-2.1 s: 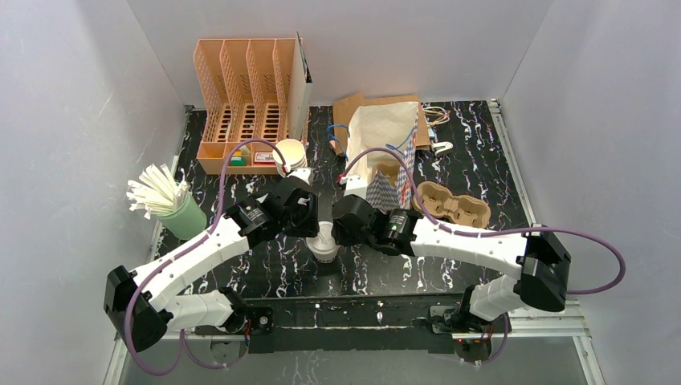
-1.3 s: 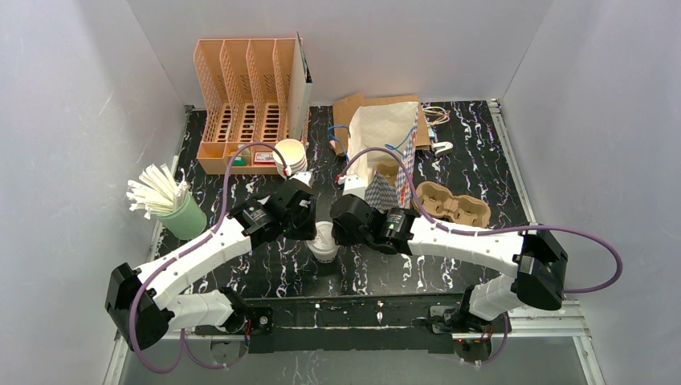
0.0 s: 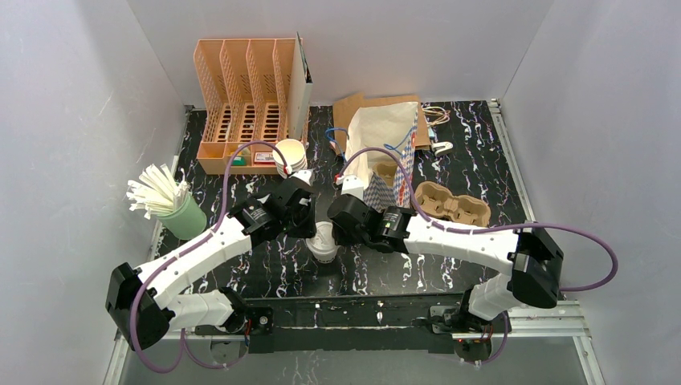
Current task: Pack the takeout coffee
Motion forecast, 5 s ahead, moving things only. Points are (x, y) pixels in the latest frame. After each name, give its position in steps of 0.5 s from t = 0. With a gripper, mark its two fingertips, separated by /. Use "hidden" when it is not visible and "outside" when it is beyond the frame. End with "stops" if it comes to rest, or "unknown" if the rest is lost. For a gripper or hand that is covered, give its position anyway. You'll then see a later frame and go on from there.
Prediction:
robot's left gripper: (309, 229)/(315, 229) (309, 231)/(314, 231) (309, 230)/(314, 231) (310, 231)/(315, 231) (311, 230)/(315, 230) (310, 228)/(318, 228) (310, 215)/(322, 216) (284, 216)/(295, 215) (278, 236)/(291, 232) (289, 238)/(302, 234) (292, 239)/(305, 235)
robot's right gripper: (334, 232)/(339, 231) (332, 233)/(338, 231) (332, 233)/(338, 232) (332, 234)/(337, 233) (332, 235)/(337, 234) (332, 237)/(340, 235) (329, 236)/(351, 229) (320, 248)/(337, 223) (311, 243)/(324, 216) (315, 243)/(329, 218) (317, 248)/(330, 223)

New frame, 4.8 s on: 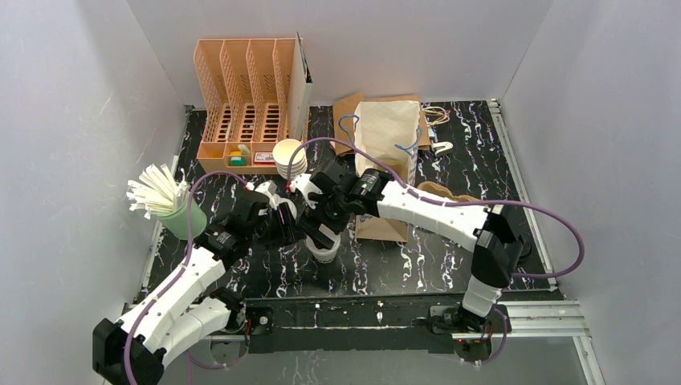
robot's right gripper: (317, 246)/(330, 221) (317, 252)/(330, 226) (317, 255)/(329, 227) (317, 254)/(329, 227) (318, 256)/(329, 228) (316, 257)/(328, 231) (316, 256)/(329, 230) (315, 252)/(335, 229) (320, 244)/(346, 225) (317, 242)/(341, 220) (324, 221)/(333, 211)

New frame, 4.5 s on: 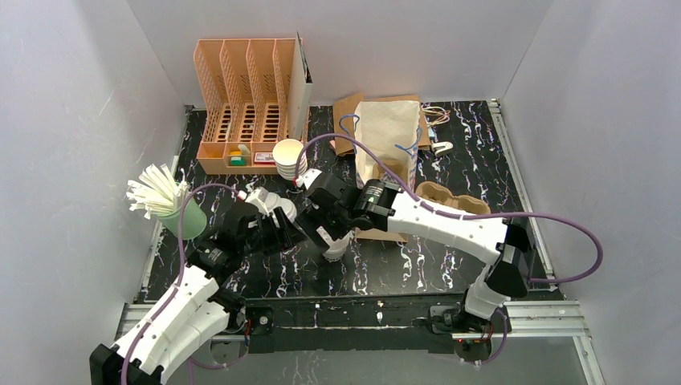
robot's left gripper: (292, 242)/(305, 237) (304, 242)/(307, 240) (311, 241)/(314, 238) (313, 240)/(315, 237) (313, 241)/(315, 239) (314, 244)/(315, 242) (314, 244)/(316, 242) (314, 244)/(317, 241) (316, 241)/(319, 238) stops
robot's right gripper: (317, 242)/(340, 220) (323, 222)/(333, 212) (322, 240)/(333, 213) (330, 247)/(330, 216) (333, 250)/(333, 220) (332, 250)/(333, 221) (329, 248)/(331, 218) (329, 245)/(335, 216) (338, 252)/(335, 218) stops

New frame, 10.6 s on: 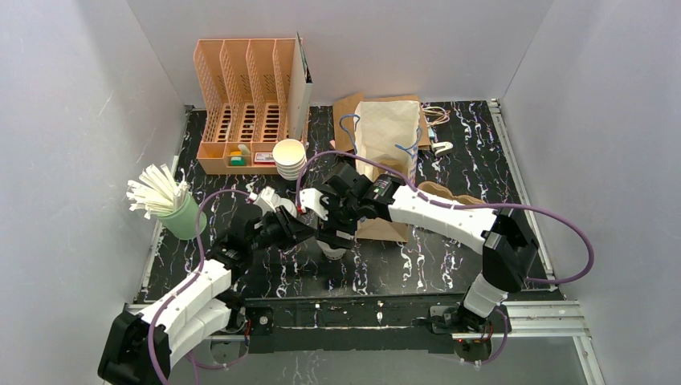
white lidded coffee cup: (333, 242) (330, 239) (326, 216) (353, 164) (404, 123) (412, 129) (417, 130) (416, 130) (406, 137) (388, 150) (374, 154)
checkered paper bag: (384, 171) (384, 171) (384, 171) (384, 171) (384, 171) (384, 171) (384, 171) (384, 171) (369, 181) (341, 199) (327, 218)
brown pulp cup carrier: (387, 185) (387, 185) hidden hidden (387, 185) (387, 185) (387, 185) (387, 185) (373, 194) (347, 211) (331, 230)
robot's left gripper: (313, 234)/(316, 232) (291, 216)/(304, 210) (265, 195)/(281, 190) (269, 175)/(286, 171) (319, 175)/(347, 173) (334, 159)/(359, 157) (303, 105)/(321, 99) (338, 118)/(359, 111) (356, 127)/(357, 127) (321, 147)/(323, 147) (310, 163)/(324, 158)
robot's right gripper: (331, 248)/(332, 221) (331, 249)/(335, 223) (317, 219)/(329, 194) (351, 165)/(373, 137) (400, 139)/(434, 122) (404, 144)/(438, 129) (415, 142)/(450, 128) (409, 142)/(444, 128) (409, 144)/(444, 130) (386, 157)/(417, 140) (372, 159)/(402, 144)

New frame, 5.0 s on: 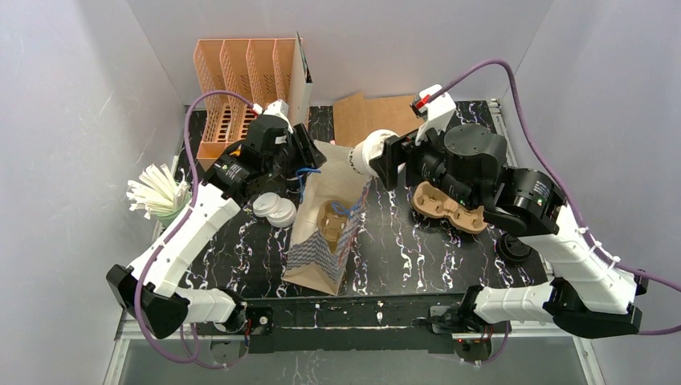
white lidded coffee cup: (373, 154) (391, 138) (408, 159) (409, 168) (416, 168) (429, 165) (439, 155) (434, 144) (405, 169) (394, 202) (393, 218)
checkered paper bag: (327, 218) (320, 218) (320, 218) (320, 218) (320, 220) (344, 211) (374, 206) (389, 213) (388, 212) (387, 207) (382, 194)
brown pulp cup carrier: (331, 231) (322, 232) (322, 232) (322, 232) (324, 231) (344, 218) (371, 208) (389, 215) (389, 215) (385, 211) (378, 198)
robot's left gripper: (310, 163)/(324, 157) (299, 123)/(330, 130) (333, 130)/(353, 158) (341, 134)/(348, 166) (363, 155)/(364, 180) (376, 142)/(377, 144) (366, 132)/(367, 132) (349, 153)/(360, 158) (342, 156)/(357, 161) (346, 160)/(347, 160) (349, 150)/(351, 150)
robot's right gripper: (372, 159)/(402, 144) (382, 146)/(415, 133) (408, 165)/(441, 163) (401, 170)/(433, 167) (409, 169)/(442, 166) (423, 168)/(456, 166) (430, 166)/(464, 162) (433, 143)/(470, 133) (397, 181)/(425, 161) (388, 212)/(413, 192) (387, 228)/(410, 210)

